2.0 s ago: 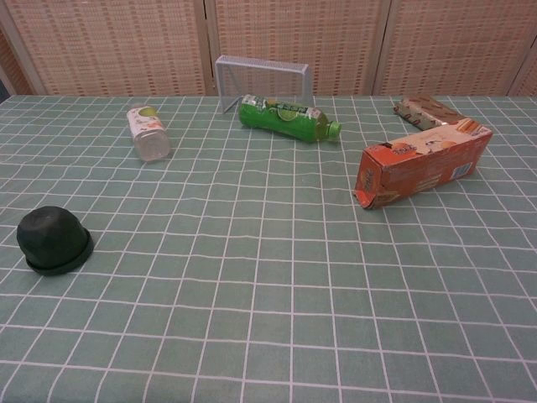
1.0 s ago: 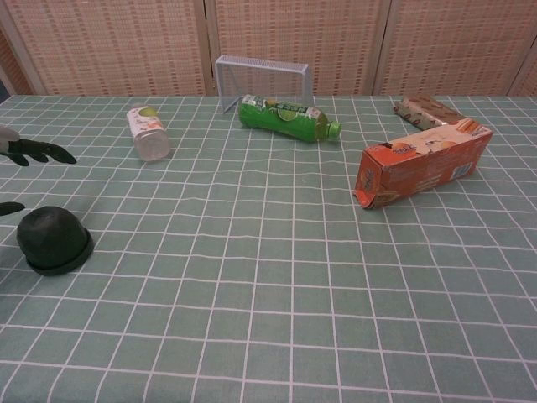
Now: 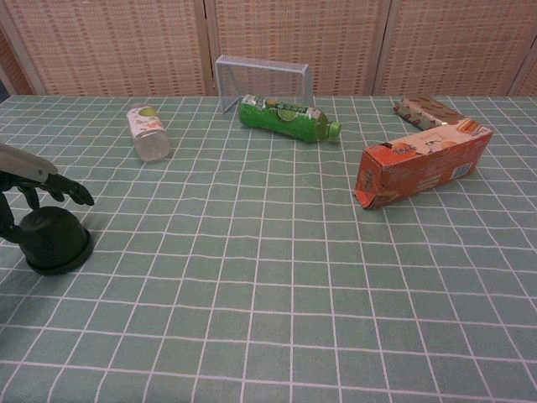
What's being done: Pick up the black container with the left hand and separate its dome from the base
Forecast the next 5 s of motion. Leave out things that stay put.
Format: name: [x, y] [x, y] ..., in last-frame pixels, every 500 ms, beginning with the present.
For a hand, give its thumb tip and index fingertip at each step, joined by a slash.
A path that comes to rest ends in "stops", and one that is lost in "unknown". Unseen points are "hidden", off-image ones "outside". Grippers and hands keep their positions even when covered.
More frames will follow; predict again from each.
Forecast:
black dome lid: [52, 237] [52, 237] [52, 237] [51, 238] [46, 243] [36, 249] [60, 218] [90, 166] [73, 140] [27, 203] [0, 193]
black round base: [60, 250] [60, 250] [60, 250] [60, 251] [53, 256] [44, 263] [74, 231] [113, 176] [97, 147] [36, 217] [0, 203]
left robot hand: [30, 238]/[93, 204] [30, 245]/[91, 212] [30, 249]/[90, 220] [32, 254]/[91, 222] [27, 256]/[81, 233] [17, 265]/[72, 238] [43, 232]/[94, 204] [74, 176]/[118, 148] [61, 145]/[102, 119] [14, 218]/[60, 192] [0, 207]/[17, 180]

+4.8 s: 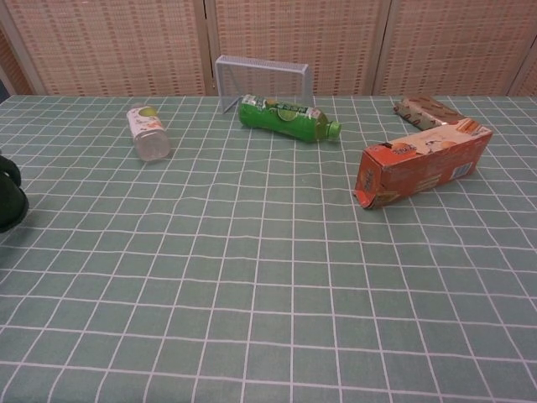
black dome lid: [0, 198] [0, 184] [53, 163] [55, 185] [50, 214] [56, 225] [61, 226] stops
black round base: [0, 209] [0, 194] [68, 174] [74, 198] [67, 227] [68, 237] stops
left robot hand: [0, 213]/[19, 186] [0, 198]/[14, 172] [46, 180]/[79, 149] [42, 201]/[90, 171] [34, 231]/[88, 199] [40, 244]/[93, 212] [46, 248]/[97, 214] [49, 249]/[104, 207] [49, 249]/[107, 201] [49, 252]/[107, 202] [49, 254]/[107, 203]

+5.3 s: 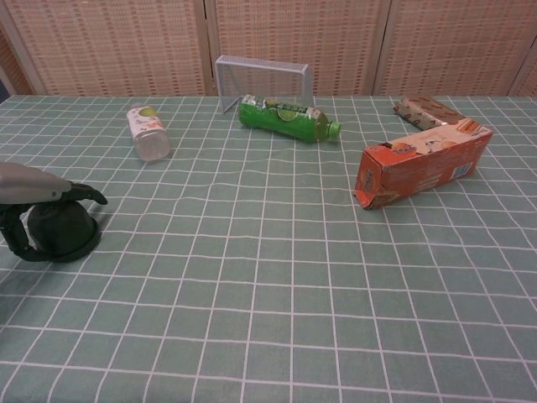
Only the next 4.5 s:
black dome lid: [61, 227] [61, 227] [63, 226] [64, 225] [64, 223] [59, 211] [28, 197] [1, 204] [3, 215] [3, 215]
left robot hand: [49, 256]/[107, 204] [48, 253]/[108, 200] [42, 241]/[100, 190] [41, 240]/[93, 197] [42, 238]/[86, 202] [37, 225]/[80, 189] [16, 212]/[46, 176] [0, 209]/[17, 171] [0, 197]/[30, 151] outside

